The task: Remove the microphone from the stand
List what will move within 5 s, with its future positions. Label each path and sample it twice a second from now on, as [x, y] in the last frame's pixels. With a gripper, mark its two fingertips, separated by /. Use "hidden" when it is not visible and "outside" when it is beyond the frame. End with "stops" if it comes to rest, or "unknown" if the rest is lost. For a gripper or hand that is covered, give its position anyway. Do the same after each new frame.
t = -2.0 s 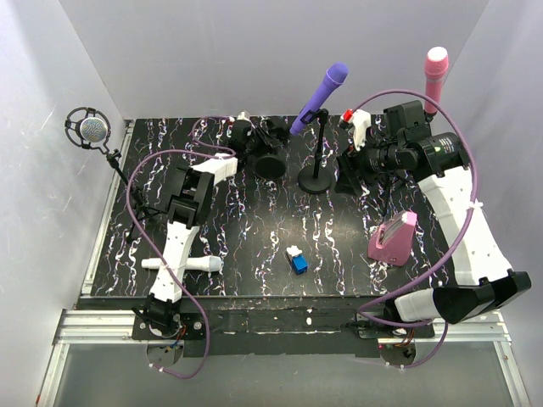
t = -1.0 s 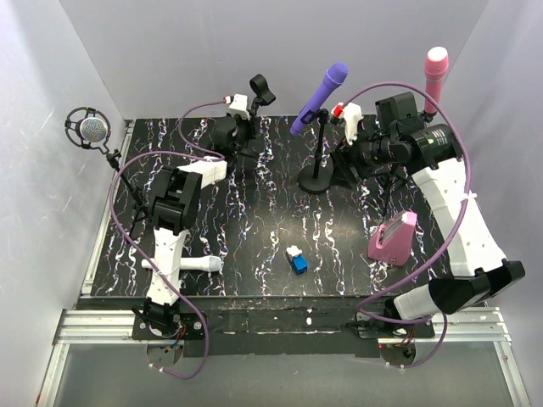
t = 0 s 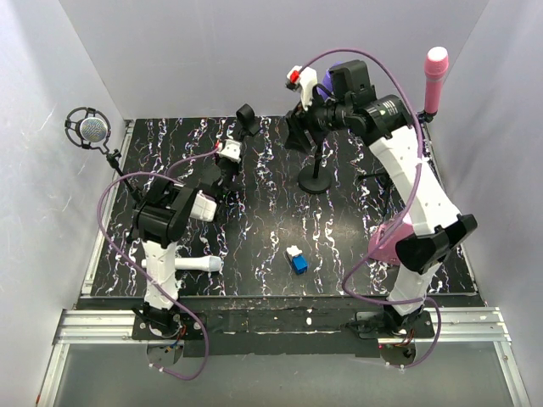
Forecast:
black round-base microphone stand: [234, 158] [233, 168] [231, 177] [231, 181] [250, 173] [265, 162] stops
robot's left gripper: [236, 145]/[241, 147] [235, 140]/[242, 143] [232, 158]/[239, 162] [238, 162]/[246, 166] [243, 173]/[250, 177] [250, 173]/[268, 187] [248, 180]/[266, 196] [247, 179]/[267, 198] [263, 142]/[285, 163] [276, 126]/[298, 146] [278, 126]/[300, 146]
robot's right gripper: [285, 146]/[297, 130] [254, 137]/[269, 117] [241, 146]/[255, 127] [238, 141]/[253, 124] [242, 149]/[242, 149] [250, 145]/[250, 144] [244, 143]/[253, 124] [253, 119]/[268, 99] [320, 97]/[346, 88] [312, 98]/[335, 97] [314, 85]/[328, 87]

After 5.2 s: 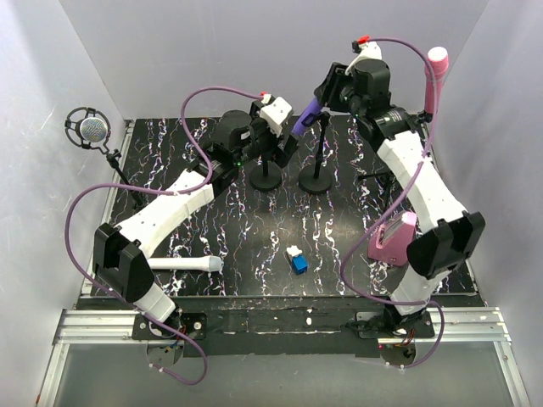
purple microphone: [321, 100] [321, 120] [319, 126] [317, 130] [308, 136] [297, 142] [292, 146] [295, 135] [269, 101] hidden hidden
black round-base microphone stand: [316, 158] [316, 176] [315, 182] [317, 184] [310, 191] [298, 198] [297, 198] [295, 198] [292, 197] stops
robot's left gripper: [276, 124]/[299, 145] [298, 122]/[315, 144] [317, 129]/[323, 137] [320, 132]/[325, 141] [299, 140]/[303, 149] [294, 143]/[298, 152] [298, 134]/[306, 153] [307, 131]/[313, 144] [292, 61]/[305, 75] [226, 142]/[236, 157] [212, 227]/[214, 240]
robot's right gripper: [318, 90]/[332, 93] [315, 115]/[328, 117] [314, 119]/[325, 120] [321, 149]/[337, 141] [314, 189]/[325, 176] [298, 170]/[303, 159] [291, 166]/[293, 161] [293, 168]/[295, 162] [295, 167]/[298, 162] [294, 184]/[303, 169] [300, 184]/[311, 169]

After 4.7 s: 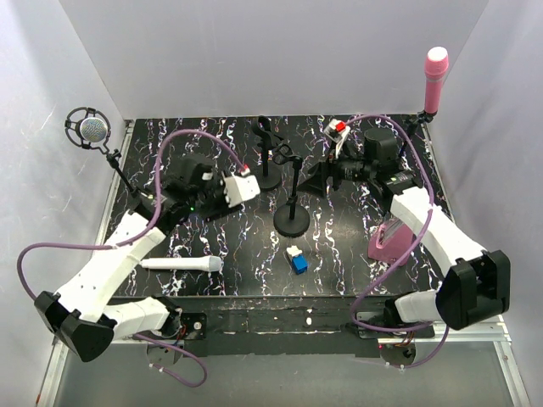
purple microphone: hidden hidden [198, 247] [200, 241] [202, 236] stops
robot's left gripper: [219, 192]/[224, 207] [210, 236]/[211, 250] [215, 235]/[215, 248] [215, 230]/[216, 245] [229, 204]/[230, 226] [255, 139]/[265, 171] [271, 140]/[280, 169] [284, 142]/[289, 159] [285, 151]/[288, 162] [283, 140]/[290, 146] [277, 135]/[286, 138]
robot's right gripper: [297, 186]/[307, 171] [303, 185]/[315, 170] [304, 189]/[316, 174] [305, 192]/[317, 177] [308, 196]/[320, 181] [298, 181]/[312, 163] [288, 167]/[291, 161] [284, 168]/[284, 162] [291, 170]/[294, 153] [301, 181]/[310, 176] [299, 180]/[306, 178]

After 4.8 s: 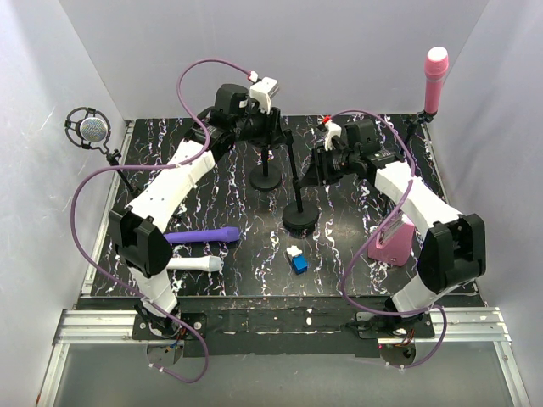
robot's left gripper: [277, 136]/[286, 140] [276, 135]/[286, 138] [275, 135]/[284, 137] [275, 135]/[284, 137] [272, 142]/[281, 145] [274, 149]/[282, 153] stops
robot's right gripper: [300, 183]/[307, 181] [296, 183]/[303, 181] [301, 179]/[301, 179] [304, 196]/[304, 175] [302, 193]/[313, 186] [298, 183]/[304, 185] [300, 184]/[302, 185] [296, 188]/[296, 188] [303, 204]/[303, 189] [307, 183]/[317, 178] [298, 186]/[307, 186]

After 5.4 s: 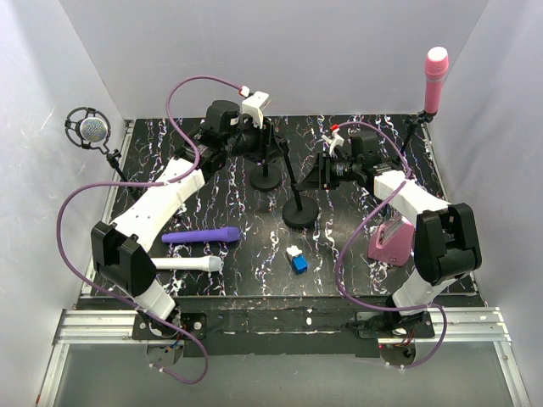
robot's right gripper: [298, 187]/[303, 187] [298, 188]/[299, 187] [293, 190]/[293, 190] [302, 174]/[315, 154] [305, 182]/[311, 173] [305, 183]/[308, 173] [299, 181]/[300, 178] [301, 180]/[301, 176] [306, 184]/[306, 178] [306, 182]/[306, 179] [302, 189]/[298, 176]

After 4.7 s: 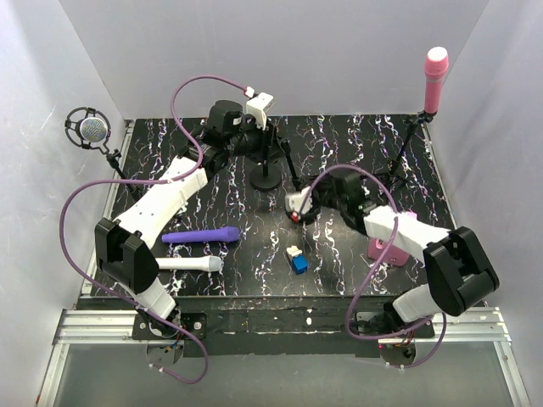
black round-base microphone stand: [296, 183] [296, 183] [299, 187] [300, 198] [300, 198] [300, 198] [302, 174] [305, 159] stops
robot's left gripper: [276, 149]/[285, 154] [277, 151]/[285, 155] [291, 148]/[304, 158] [297, 141]/[314, 155] [282, 129]/[300, 148] [261, 115]/[283, 137] [249, 116]/[272, 138] [245, 121]/[268, 143] [265, 113]/[284, 135] [321, 120]/[333, 142] [365, 137]/[376, 160]
robot's right gripper: [304, 182]/[303, 179] [307, 197]/[303, 180] [319, 197]/[333, 175] [310, 198]/[326, 179] [301, 193]/[314, 174] [298, 187]/[305, 178] [298, 163]/[302, 159] [298, 141]/[313, 129] [321, 139]/[339, 124] [391, 132]/[417, 122] [428, 113]/[461, 104]

